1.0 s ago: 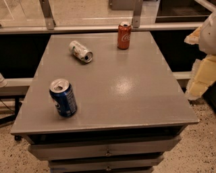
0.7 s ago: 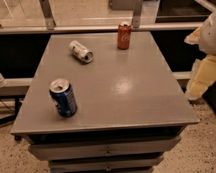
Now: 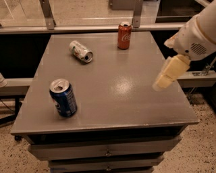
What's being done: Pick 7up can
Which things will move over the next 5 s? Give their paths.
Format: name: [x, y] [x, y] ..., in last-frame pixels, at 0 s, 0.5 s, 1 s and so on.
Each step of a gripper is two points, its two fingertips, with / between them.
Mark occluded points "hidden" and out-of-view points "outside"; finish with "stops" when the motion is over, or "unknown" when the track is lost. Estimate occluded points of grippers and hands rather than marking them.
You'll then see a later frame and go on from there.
robot gripper: [156, 88]/[165, 44] [123, 80]/[140, 44] [109, 76]/[130, 41] [104, 73]/[127, 39] [97, 76]/[120, 43] [82, 70]/[107, 42] [71, 65]/[97, 41] [69, 64]/[93, 41] [69, 62]/[91, 43] [74, 54]/[85, 44] [75, 52]/[85, 41]

